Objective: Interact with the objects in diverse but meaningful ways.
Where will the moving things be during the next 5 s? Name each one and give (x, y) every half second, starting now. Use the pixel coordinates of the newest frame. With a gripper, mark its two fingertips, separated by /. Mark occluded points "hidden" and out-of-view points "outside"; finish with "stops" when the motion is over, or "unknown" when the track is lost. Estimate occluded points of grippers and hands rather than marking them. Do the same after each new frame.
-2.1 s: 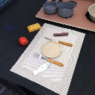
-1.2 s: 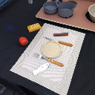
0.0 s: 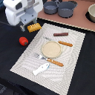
red toy tomato: (24, 41) (24, 41) (24, 41) (24, 41) (24, 41) (26, 38) (31, 31) (39, 30) (46, 35) (49, 39) (50, 42)
gripper: (24, 27)/(34, 21) (21, 37)/(31, 30) (19, 42)/(29, 36) (19, 45)/(29, 39) (21, 44)/(28, 40) (22, 42)/(28, 38) (27, 33)/(34, 29) (35, 33)/(41, 29) (42, 38)/(49, 34) (48, 42)/(55, 39) (50, 46)/(58, 43)

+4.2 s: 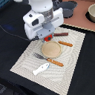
red toy tomato: (48, 37) (49, 40) (51, 44) (52, 47) (50, 46) (47, 46) (46, 47) stops
gripper: (44, 40)/(52, 36) (49, 44)/(57, 41) (50, 47)/(58, 44) (47, 42)/(61, 41) (51, 27)/(66, 27) (55, 26)/(67, 21) (59, 27)/(65, 19) (60, 28)/(63, 19) (59, 31)/(62, 23) (58, 34)/(61, 26) (59, 36)/(61, 28)

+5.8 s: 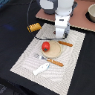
brown toy sausage: (61, 33) (60, 33) (62, 26) (58, 24) (53, 25) (46, 28) (38, 33) (29, 40) (21, 46) (18, 49) (14, 53)
gripper: (61, 34)/(61, 32) (60, 33)/(61, 31) (62, 27)/(62, 25) (56, 23)/(57, 21) (50, 24)/(51, 22) (43, 26)/(45, 25) (36, 29)/(38, 29) (27, 36)/(30, 35) (17, 44)/(21, 43) (7, 51)/(10, 50) (6, 54)/(9, 54)

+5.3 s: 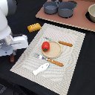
brown toy sausage: (12, 55) (14, 55) stops
gripper: (10, 53)/(13, 53) (9, 53)/(17, 52) (5, 45)/(20, 42) (16, 32)/(30, 27) (25, 31)/(32, 23) (30, 30)/(29, 21) (36, 24)/(32, 16) (40, 22)/(35, 15) (40, 24)/(35, 18) (40, 26)/(34, 20) (40, 28)/(33, 22)

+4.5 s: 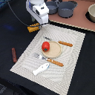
yellow toy bread loaf: (34, 28) (34, 28) (34, 28) (33, 27) (36, 24) (42, 18) (48, 17) (53, 19) (57, 23) (58, 27) (56, 30)
gripper: (40, 26)/(34, 20) (40, 28)/(33, 22) (40, 28)/(33, 22) (39, 27)/(35, 24) (42, 24)/(37, 21) (49, 16)/(44, 14) (55, 14)/(50, 11) (60, 18)/(56, 14) (64, 23)/(62, 19) (63, 28)/(61, 23) (61, 30)/(60, 25)

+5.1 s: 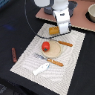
yellow toy bread loaf: (56, 30) (56, 33) (56, 33) (56, 33) (56, 33) (56, 33) (56, 33) (56, 33) (56, 33) hidden hidden
gripper: (61, 31)/(59, 26) (61, 33)/(60, 27) (62, 31)/(63, 22) (62, 23)/(64, 15) (57, 26)/(61, 18) (49, 33)/(58, 26) (44, 37)/(57, 32) (41, 42)/(54, 38) (41, 45)/(53, 42) (40, 47)/(53, 43) (41, 48)/(51, 45)

